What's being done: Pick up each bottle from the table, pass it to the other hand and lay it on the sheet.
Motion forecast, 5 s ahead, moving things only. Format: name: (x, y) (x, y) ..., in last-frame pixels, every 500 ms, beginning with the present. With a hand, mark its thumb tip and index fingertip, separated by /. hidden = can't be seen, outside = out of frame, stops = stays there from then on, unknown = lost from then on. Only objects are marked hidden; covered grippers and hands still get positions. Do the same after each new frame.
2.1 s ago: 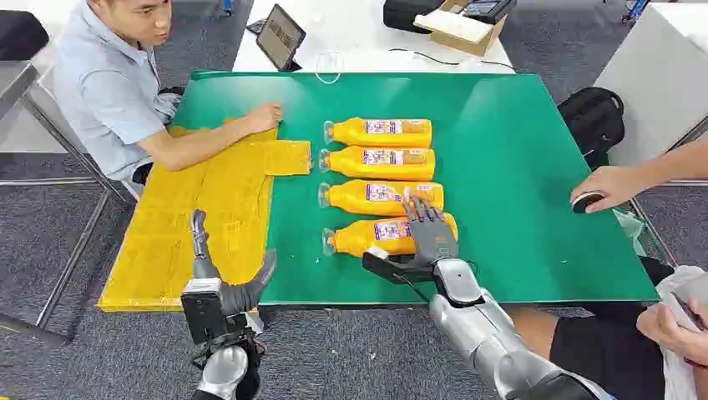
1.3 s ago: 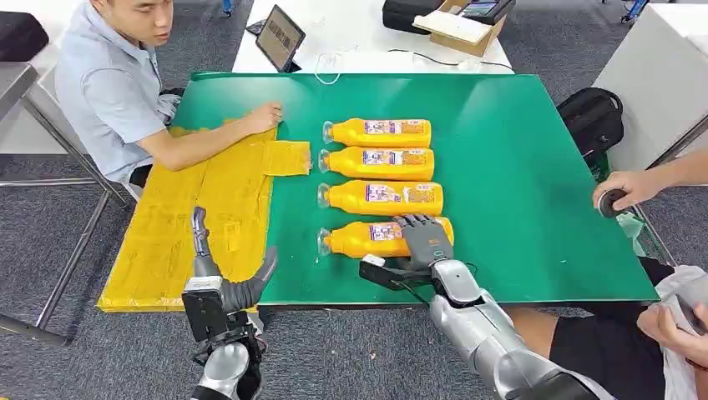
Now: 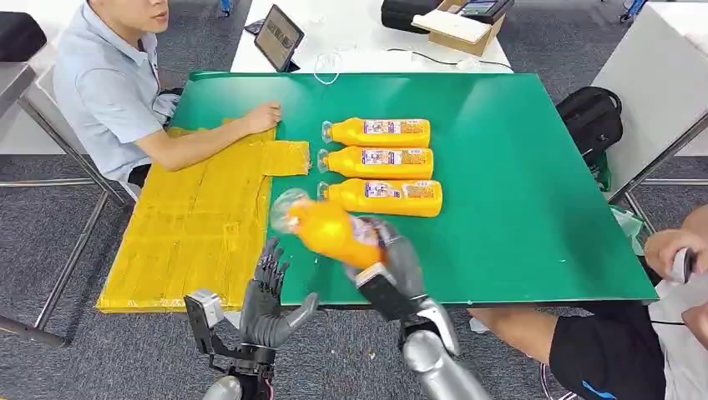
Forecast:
orange detergent bottle: (337, 234) (285, 261) (274, 267) (266, 265) (250, 257) (189, 229) (229, 215) (247, 227) (250, 231) (256, 234) (264, 236)
orange detergent bottle: (383, 197) (383, 197) (383, 197) (383, 197) (383, 197) (383, 197) (383, 197) (383, 197) (383, 197) (396, 207) (413, 222)
white and black handheld controller: (683, 264) (675, 282) (674, 287) (681, 255) (690, 202) (689, 173) (687, 177) (682, 178) (681, 177) (654, 171) (617, 162)
white handheld controller: hidden hidden hidden hidden (696, 368) (630, 322) (581, 280) (597, 276) (663, 277) hidden hidden
left robot hand: (314, 296)/(274, 240) (316, 292)/(275, 234) (318, 288)/(277, 232) (305, 280)/(275, 234) (282, 267)/(260, 232) (229, 238)/(183, 222) (250, 229)/(229, 194) (266, 241)/(258, 205) (274, 242)/(265, 201) (267, 234)/(241, 178) (254, 224)/(206, 148)
right robot hand: (348, 271)/(363, 219) (321, 296)/(316, 239) (303, 301)/(297, 241) (304, 307)/(300, 237) (311, 316)/(320, 242) (376, 310)/(394, 233) (398, 297)/(420, 223) (400, 291)/(421, 219) (404, 287)/(425, 219) (395, 287)/(418, 219) (382, 288)/(407, 219)
helper's right hand: (275, 105)/(280, 115) (276, 105)/(281, 115) (278, 105)/(282, 115) (190, 49)/(193, 45) (162, 34)/(167, 26) (161, 34)/(166, 27) (191, 34)/(203, 38) (227, 108)/(243, 119) (284, 149)/(300, 144) (323, 183)/(337, 181) (356, 213)/(366, 222)
operator's right hand: (677, 256)/(656, 265) (684, 283)/(653, 285) (688, 291)/(653, 291) (698, 253)/(663, 265) (703, 208)/(670, 211) (704, 190)/(668, 179) (703, 192)/(666, 183) (695, 193)/(660, 184) (692, 192)/(659, 184) (662, 183)/(633, 172) (621, 169)/(599, 158)
operator's left hand: (704, 312)/(686, 315) (704, 312)/(687, 315) (704, 313)/(688, 316) (703, 326)/(685, 329) (692, 366)/(670, 353) (636, 308)/(607, 316) (590, 278)/(559, 278) (611, 271)/(576, 272) (681, 257)/(643, 270) outside outside

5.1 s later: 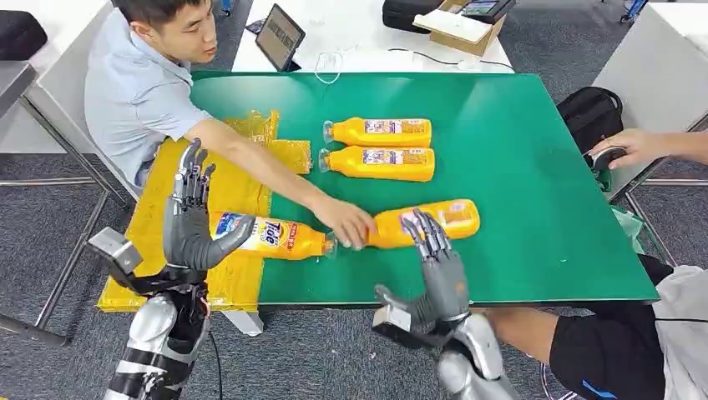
orange detergent bottle: (265, 236) (253, 218) (232, 185) (230, 126) (233, 104) (226, 112) (222, 118) (223, 112) stops
orange detergent bottle: (418, 225) (400, 241) (404, 238) (404, 236) (383, 238) (378, 216) (339, 221) (252, 276) (248, 281) (243, 272) (246, 243)
white and black handheld controller: (607, 160) (596, 172) (586, 185) (585, 194) (612, 185) (646, 185) (680, 226) (700, 296) (699, 289) (699, 275) (701, 251)
left robot hand: (250, 221)/(197, 140) (250, 222)/(186, 143) (258, 220)/(193, 146) (258, 219)/(194, 148) (263, 226)/(206, 155) (264, 257)/(215, 189) (278, 293)/(233, 231) (294, 315)/(265, 236) (294, 307)/(269, 242) (287, 291)/(264, 249) (270, 262)/(254, 223)
right robot hand: (378, 288)/(404, 219) (409, 269)/(432, 206) (426, 254)/(440, 206) (426, 253)/(439, 206) (417, 257)/(420, 219) (401, 252)/(417, 210) (367, 265)/(384, 213) (308, 309)/(306, 247) (295, 322)/(294, 251) (278, 339)/(284, 256) (284, 339)/(298, 245)
helper's right hand: (365, 221)/(374, 233) (328, 215)/(338, 230) (279, 182)/(289, 200) (270, 112)/(273, 131) (246, 90)/(255, 99) (250, 100)/(257, 113) (258, 111)/(264, 126) (268, 122)/(277, 131) (235, 107)/(241, 119) (172, 85)/(177, 97) (153, 81)/(160, 90)
operator's right hand: (611, 166)/(590, 154) (598, 180)/(578, 169) (586, 194)/(569, 185) (586, 203)/(568, 194) (621, 188)/(596, 187) (661, 183)/(628, 188) (687, 227)/(657, 232) (688, 303)/(669, 299) (691, 289)/(670, 290) (697, 268)/(674, 275) (701, 244)/(675, 253)
operator's left hand: outside outside outside outside outside outside outside outside outside (705, 364)/(694, 369) (653, 341)/(628, 352)

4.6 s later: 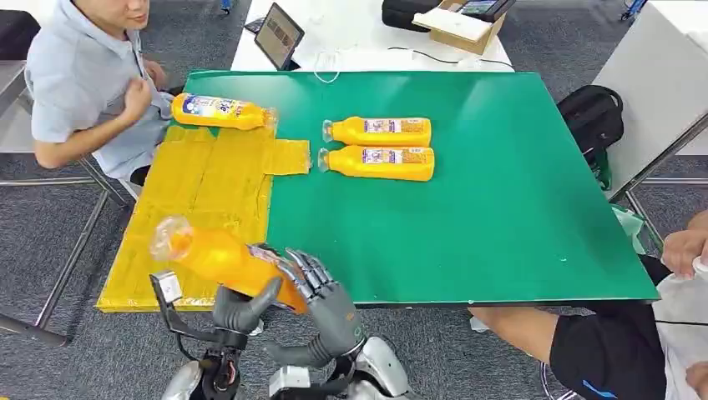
orange detergent bottle: (234, 266) (248, 237) (244, 221) (228, 224) (231, 227) (230, 228) (230, 228) (230, 228) (230, 228) (222, 196) (216, 153)
orange detergent bottle: (378, 162) (378, 162) (378, 162) (378, 162) (378, 162) (381, 171) (388, 193) (394, 215) (399, 222) stops
white and black handheld controller: (701, 269) (701, 246) (698, 230) (691, 224) (676, 207) (647, 183) (621, 187) (596, 191) (581, 189) (581, 187) (583, 198)
white handheld controller: hidden hidden (578, 320) (596, 293) (638, 270) hidden hidden hidden hidden hidden hidden
left robot hand: (278, 282)/(260, 245) (269, 257)/(252, 217) (243, 242)/(233, 198) (227, 244)/(220, 195) (248, 219)/(223, 166) (246, 187)/(200, 131) (239, 204)/(182, 147) (231, 222)/(164, 163) (225, 232)/(153, 172) (230, 239)/(164, 177) (234, 242)/(173, 180)
right robot hand: (265, 348)/(278, 262) (288, 337)/(303, 241) (305, 329)/(318, 230) (311, 324)/(321, 233) (312, 329)/(321, 240) (318, 327)/(328, 241) (348, 295)/(354, 221) (378, 264)/(379, 202) (400, 242)/(400, 193) (411, 238)/(416, 196) (415, 238)/(423, 202)
helper's right hand: (142, 80)/(148, 88) (155, 81)/(163, 90) (162, 83)/(170, 93) (162, 87)/(169, 96) (205, 94)/(214, 105) (277, 116)/(284, 131) (306, 154)/(307, 171) (335, 192)/(329, 211) (319, 207)/(317, 233) (259, 176)/(265, 206) (253, 150)/(258, 170)
operator's right hand: (700, 263)/(676, 269) (701, 239)/(675, 249) (695, 221)/(671, 235) (684, 217)/(665, 232) (676, 206)/(653, 212) (657, 191)/(629, 184) (628, 196)/(603, 188) (600, 201)/(577, 192) (583, 200)/(562, 189) (581, 198)/(564, 185) (584, 207)/(567, 197)
operator's left hand: (704, 366)/(689, 372) (640, 335)/(613, 348) (590, 308)/(560, 326) (605, 278)/(574, 293) (654, 255)/(613, 261) outside outside outside outside outside outside
helper's left hand: (146, 62)/(152, 73) outside outside (147, 129)/(138, 144) (152, 128)/(143, 144) outside outside outside outside outside outside

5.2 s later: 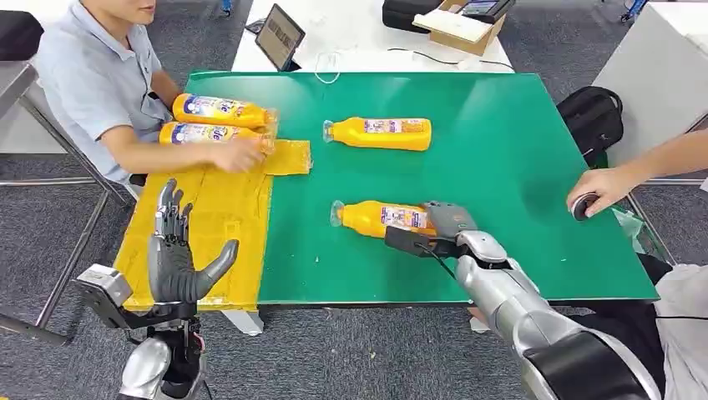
orange detergent bottle: (398, 220) (381, 219) (338, 226) (292, 250) (270, 266) (252, 271) (248, 236) (244, 219) (240, 229) (250, 234) (252, 234)
white and black handheld controller: (585, 204) (635, 189) (686, 225) (702, 282) (698, 268) (695, 253) (698, 234) (694, 217) (683, 204) (677, 204) (675, 192)
white handheld controller: hidden hidden hidden hidden hidden hidden hidden (606, 298) (577, 282) (648, 260) hidden
left robot hand: (234, 242)/(173, 180) (244, 256)/(189, 193) (275, 295)/(234, 230) (299, 317)/(265, 255) (291, 308)/(265, 252) (283, 295)/(261, 244) (268, 260)/(238, 216) (259, 241)/(232, 201) (257, 243)/(249, 207) (260, 256)/(267, 200) (290, 236)/(283, 170)
right robot hand: (416, 239)/(423, 206) (395, 250)/(411, 213) (352, 273)/(375, 225) (315, 299)/(333, 237) (294, 319)/(304, 247) (282, 335)/(287, 253) (307, 338)/(314, 248) (331, 331)/(336, 242) (353, 310)/(351, 235) (377, 291)/(377, 225) (391, 287)/(395, 225)
helper's right hand: (262, 143)/(264, 158) (265, 170)/(270, 178) (266, 170)/(272, 177) (268, 170)/(273, 177) (268, 170)/(273, 177) (266, 168)/(272, 174) (258, 155)/(264, 162) (245, 138)/(252, 148) (223, 114)/(232, 130) (234, 122)/(242, 136) (250, 123)/(257, 135)
operator's right hand: (587, 213)/(569, 204) (646, 190)/(619, 195) (693, 232)/(664, 233) (693, 290)/(674, 286) (690, 263)/(671, 272) (689, 237)/(670, 258) (694, 217)/(672, 242) (697, 208)/(671, 226) (697, 217)/(664, 212) (690, 219)/(659, 211) (686, 207)/(657, 200)
operator's left hand: outside outside outside outside outside outside outside (617, 292)/(583, 298) (589, 280)/(554, 281) (667, 250)/(621, 253) outside

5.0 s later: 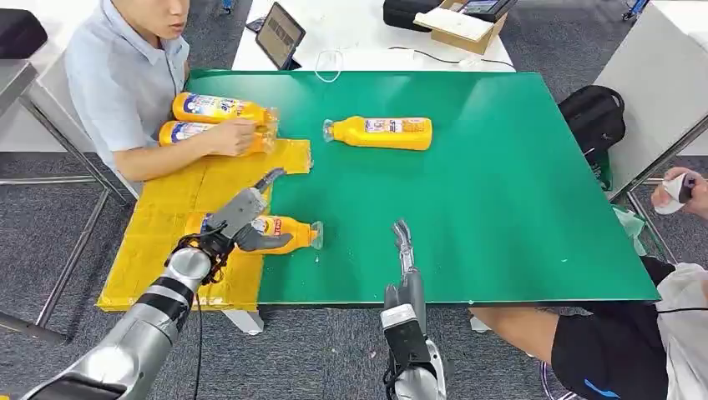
orange detergent bottle: (252, 234) (252, 234) (248, 231) (238, 222) (214, 183) (203, 169) stops
orange detergent bottle: (379, 133) (394, 138) (389, 208) (384, 235) (390, 225) (395, 216) (397, 214) (368, 220) (333, 232) (281, 260) (252, 272)
white and black handheld controller: (675, 192) (631, 160) (603, 181) (576, 192) (575, 193) (575, 194) (590, 195) (630, 191) (679, 236) hidden (701, 284)
left robot hand: (290, 236)/(283, 170) (246, 200)/(190, 125) (234, 226)/(159, 158) (238, 235)/(159, 167) (243, 237)/(171, 169) (248, 240)/(181, 171) (250, 243)/(187, 175) (258, 261)/(208, 195) (280, 296)/(246, 225) (297, 305)/(267, 231) (292, 296)/(271, 222)
right robot hand: (391, 287)/(395, 225) (358, 306)/(375, 235) (390, 279)/(400, 215) (399, 254)/(402, 197) (402, 241)/(407, 198) (404, 235)/(410, 200) (404, 236)/(412, 202) (383, 258)/(390, 213) (354, 281)/(363, 226) (314, 309)/(315, 246) (286, 318)/(287, 255)
helper's right hand: (250, 123)/(257, 135) (361, 139)/(352, 157) (342, 200)/(342, 219) (308, 210)/(314, 234) (261, 170)/(269, 193) (194, 133)/(201, 148) (163, 125)/(169, 134) outside outside outside outside
operator's right hand: (686, 207)/(657, 200) (642, 165)/(616, 151) (612, 189)/(586, 178) (583, 203)/(559, 193) (578, 203)/(558, 192) (577, 205)/(559, 192) (594, 202)/(574, 194) (643, 191)/(612, 196) (678, 238)/(650, 238) (694, 283)/(671, 279) (688, 290)/(665, 286)

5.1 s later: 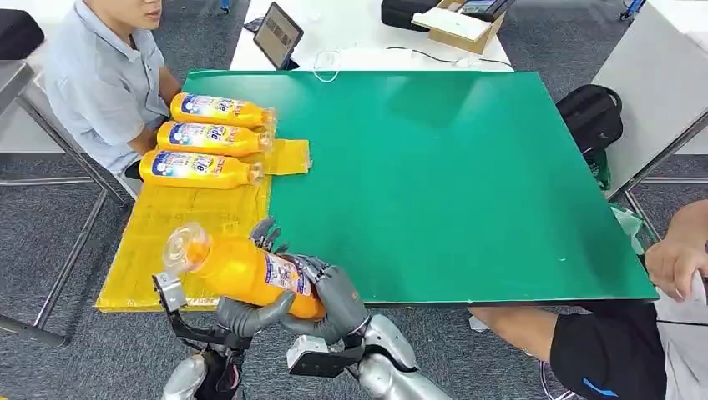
orange detergent bottle: (249, 273) (250, 264) (246, 234) (243, 205) (235, 213) (225, 230) stops
white and black handheld controller: (701, 284) (702, 277) (700, 266) (698, 255) (694, 240) (685, 227) (672, 215) (674, 208) (665, 205) (667, 207) (673, 202)
white handheld controller: hidden hidden hidden (602, 323) (568, 325) (575, 307) (633, 286) hidden hidden hidden hidden
left robot hand: (291, 294)/(271, 220) (288, 281)/(265, 235) (278, 255)/(243, 215) (268, 229)/(220, 195) (248, 231)/(239, 189) (232, 251)/(233, 203) (248, 251)/(250, 191) (269, 231)/(246, 166) (252, 229)/(199, 169) (253, 262)/(191, 204) (251, 266)/(186, 209)
right robot hand: (282, 318)/(283, 255) (277, 310)/(272, 240) (279, 338)/(274, 253) (281, 365)/(276, 266) (288, 358)/(284, 264) (302, 356)/(296, 267) (318, 352)/(313, 263) (336, 330)/(349, 246) (351, 297)/(409, 222) (403, 278)/(459, 219) (427, 284)/(464, 219)
helper's right hand: outside outside outside outside outside outside outside outside (188, 56)/(199, 66) (285, 44)/(295, 53) (285, 49)/(295, 56)
operator's right hand: (686, 291)/(663, 286) (695, 284)/(674, 275) (697, 265)/(672, 267) (700, 246)/(671, 258) (691, 231)/(666, 246) (685, 219)/(660, 233) (687, 215)/(652, 219) (690, 217)/(653, 211) (678, 215)/(647, 205) (679, 211)/(651, 207) (685, 204)/(655, 201)
operator's left hand: outside (701, 349)/(678, 356) (665, 335)/(634, 342) (629, 320)/(591, 329) (585, 318)/(550, 330) (588, 298)/(554, 307) (659, 280)/(616, 286) (700, 307)/(662, 322) (699, 320)/(667, 333) (703, 337)/(683, 340) (705, 333)/(689, 336)

